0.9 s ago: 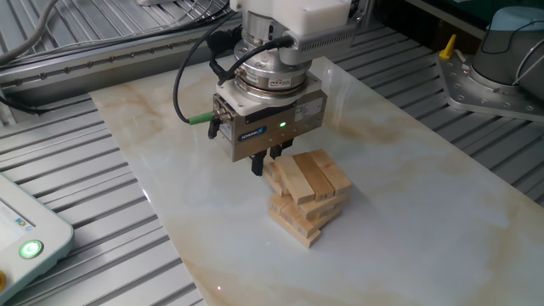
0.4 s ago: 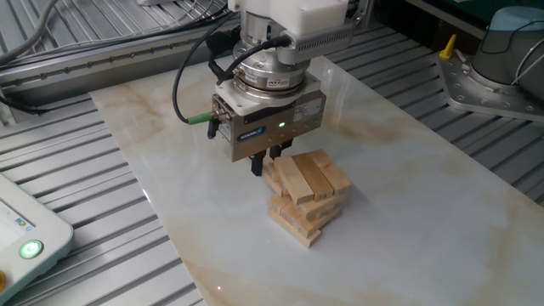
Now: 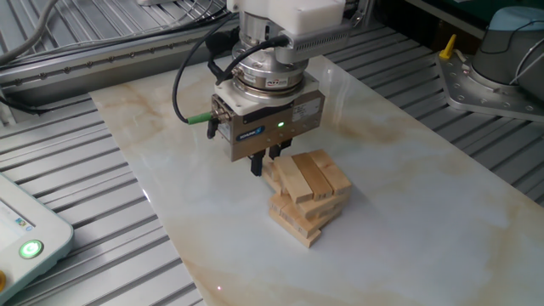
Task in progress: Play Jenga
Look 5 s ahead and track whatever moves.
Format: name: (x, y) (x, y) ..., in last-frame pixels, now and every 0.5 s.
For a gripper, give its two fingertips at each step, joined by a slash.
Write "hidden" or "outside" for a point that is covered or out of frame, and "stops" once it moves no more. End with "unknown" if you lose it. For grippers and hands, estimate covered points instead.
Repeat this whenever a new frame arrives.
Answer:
light wooden Jenga block: (275, 177) (274, 175) (272, 173) (270, 170) (268, 165) (264, 157) (261, 149) (257, 138) (257, 135) (253, 144) (248, 151)
gripper: (268, 169)/(264, 170) (267, 167)/(263, 169) (266, 166)/(262, 167) (264, 163)/(260, 164) (262, 159)/(258, 161) (257, 151)/(253, 153) (251, 140)/(248, 141) (250, 131)/(246, 132) (251, 127)/(247, 128) (249, 135)/(245, 136) (243, 145)/(239, 146)

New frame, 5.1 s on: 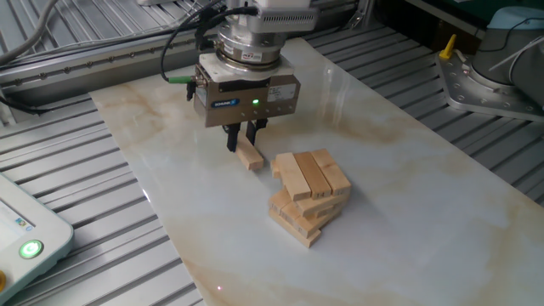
light wooden Jenga block: (247, 153) (246, 156) (242, 158) (241, 164) stops
darker wooden block numbered 14: (312, 174) (312, 174) (312, 174) (312, 174) (312, 174) (312, 174) (312, 174) (312, 174) (319, 185) stops
gripper: (242, 146)/(238, 147) (243, 148)/(230, 151) (248, 148)/(224, 154) (251, 149)/(228, 156) (254, 147)/(231, 155) (253, 138)/(230, 146) (269, 134)/(243, 140) (289, 146)/(261, 152) (300, 159)/(271, 165) (298, 154)/(270, 160) (295, 134)/(267, 140)

